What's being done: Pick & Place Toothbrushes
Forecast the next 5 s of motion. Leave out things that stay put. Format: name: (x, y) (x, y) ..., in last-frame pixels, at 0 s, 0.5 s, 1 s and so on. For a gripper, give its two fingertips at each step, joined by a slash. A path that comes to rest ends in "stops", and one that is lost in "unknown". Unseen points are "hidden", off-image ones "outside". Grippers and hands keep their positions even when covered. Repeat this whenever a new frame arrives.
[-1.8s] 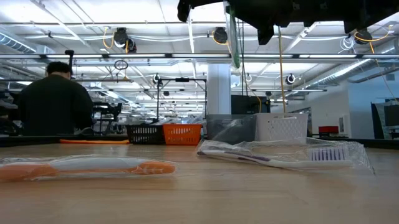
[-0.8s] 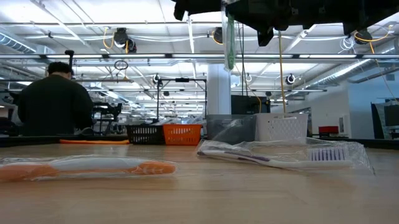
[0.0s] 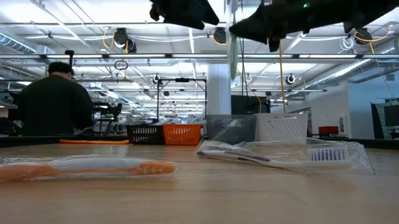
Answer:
green wrapped toothbrush: (233, 39) (234, 61) (228, 100) (227, 105) (226, 110) (227, 118) (228, 129) stops
robot's left gripper: (204, 26)/(218, 21) (201, 21)/(214, 13) (199, 23)/(211, 15) (199, 24)/(211, 15) (199, 24)/(211, 15) (200, 24)/(212, 14) (200, 24)/(212, 14) (198, 27)/(209, 19) stops
robot's right gripper: (231, 30)/(231, 31) (233, 58)/(234, 58) (230, 87)/(230, 88) (230, 99)/(230, 100) (227, 99)/(228, 100) (227, 102)/(230, 105) (227, 103)/(235, 109) (216, 91)/(222, 99) (207, 80)/(208, 92) (230, 102)/(231, 114) (247, 114)/(248, 126)

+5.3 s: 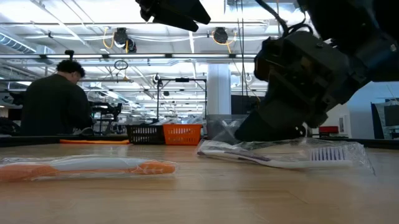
purple wrapped toothbrush: (282, 156) (266, 155) (252, 136) (245, 84) (242, 42) (239, 32) (237, 23) (234, 28) (211, 29) (180, 41) (155, 69)
robot's left gripper: (198, 29)/(209, 21) (197, 29)/(209, 22) (198, 29)/(209, 21) (199, 27)/(211, 19) (199, 27)/(211, 18) (210, 10)/outside outside outside outside (179, 14)/(179, 14) (164, 58)/(164, 58)
robot's right gripper: (236, 138)/(238, 148) (231, 159)/(233, 163) (228, 153)/(228, 153) (230, 78)/(230, 78) (230, 30)/(230, 30) (226, 8)/(226, 8) (226, 4)/(226, 4) (226, 5)/(226, 5) (227, 13)/(227, 14) (226, 24)/(230, 33) (227, 26)/(230, 34)

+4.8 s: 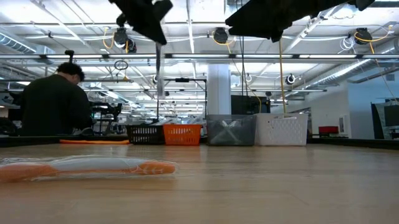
purple wrapped toothbrush: (160, 58) (148, 84) (139, 98) (139, 108) (142, 113) (146, 119) (148, 125) stops
robot's left gripper: (166, 42)/(166, 42) (155, 71)/(156, 71) (145, 84)/(145, 84) (147, 100)/(147, 100) (148, 101)/(152, 101) (148, 101)/(156, 100) (149, 102)/(152, 96) (124, 79)/(117, 61) (48, 22)/outside (0, 118)/outside (28, 175)/outside
robot's right gripper: (227, 24)/(230, 32) (228, 30)/(231, 37) (228, 29)/(231, 37) (228, 30)/(231, 37) (231, 34)/(234, 42) (230, 31)/(233, 39) stops

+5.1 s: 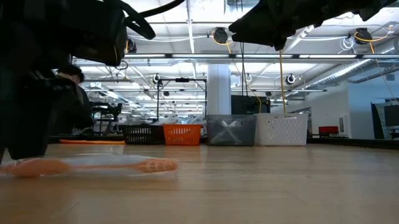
orange wrapped toothbrush: (84, 166) (87, 164) (117, 101) (159, 31) (185, 13) (198, 15) (207, 17) (216, 20) (228, 31) (243, 54) (256, 76)
robot's left gripper: (29, 175)/outside (47, 171)/(46, 171) (85, 132)/(85, 131) (159, 32)/(159, 32) (193, 11)/(194, 10) (204, 8)/(205, 8) (221, 9)/(222, 8) (223, 9)/(224, 7) (213, 23)/(219, 19) (206, 37)/(213, 32) (207, 38)/(214, 32)
robot's right gripper: (230, 31)/(233, 39) (230, 31)/(233, 40) (230, 31)/(233, 40) (230, 31)/(233, 40) (228, 24)/(231, 33) outside/(228, 6) outside outside (228, 8)/(228, 9) (242, 42)/(242, 43) (252, 68)/(253, 68)

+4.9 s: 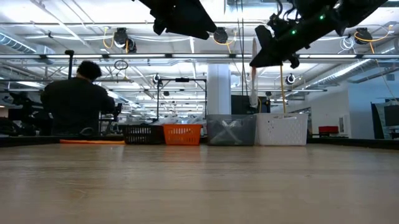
orange wrapped toothbrush: (254, 73) (263, 87) (271, 101) (273, 105) (276, 113) (276, 116) (281, 129) stops
robot's left gripper: (208, 37)/(215, 30) (205, 41)/(212, 35) (205, 41)/(212, 35) (205, 41)/(212, 35) (205, 41)/(212, 35) (205, 41)/(212, 35) (200, 46)/(206, 43) (166, 33)/(172, 32) (131, 38)/(135, 36) (111, 62)/(110, 58) (103, 56)/(99, 49)
robot's right gripper: (252, 65)/(252, 66) (261, 81)/(261, 81) (269, 95)/(270, 96) (270, 98)/(272, 99) (270, 98)/(275, 102) (267, 95)/(278, 102) (267, 85)/(276, 93) (278, 35)/(271, 53) (292, 50)/(287, 61) (301, 70)/(293, 80) (303, 70)/(295, 80)

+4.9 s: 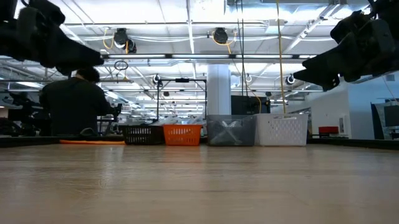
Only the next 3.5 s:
robot's left gripper: (104, 61)/(101, 55) (96, 61)/(89, 53) (98, 62)/(93, 55) stops
robot's right gripper: (303, 70)/(295, 80) (298, 70)/(293, 78) (300, 69)/(294, 77) (300, 51)/(298, 62) (310, 24)/(306, 39) (309, 26)/(305, 40) stops

